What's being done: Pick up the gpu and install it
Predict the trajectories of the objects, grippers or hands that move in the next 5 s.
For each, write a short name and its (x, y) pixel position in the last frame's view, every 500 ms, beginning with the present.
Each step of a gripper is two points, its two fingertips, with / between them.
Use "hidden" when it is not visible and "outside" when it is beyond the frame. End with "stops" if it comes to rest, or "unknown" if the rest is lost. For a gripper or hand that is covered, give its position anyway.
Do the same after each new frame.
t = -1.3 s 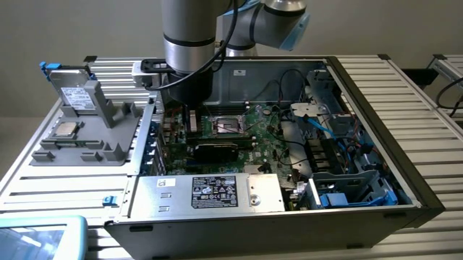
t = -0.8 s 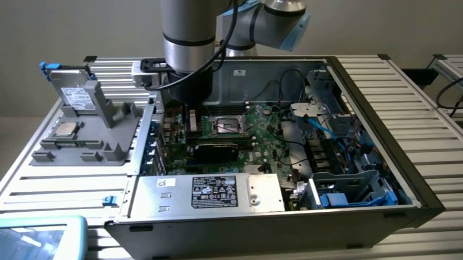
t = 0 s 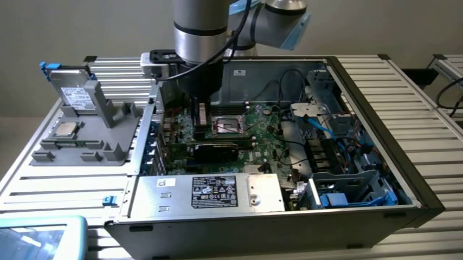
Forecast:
gripper: (199, 136)/(199, 137) (210, 136)/(210, 136) (220, 135)/(221, 136) (224, 135)/(224, 136) (225, 138)/(225, 139) (225, 140)/(225, 141) (225, 141)/(225, 142) (225, 142)/(225, 143) (225, 143)/(225, 144) (225, 139)/(225, 139) (225, 133)/(225, 133)

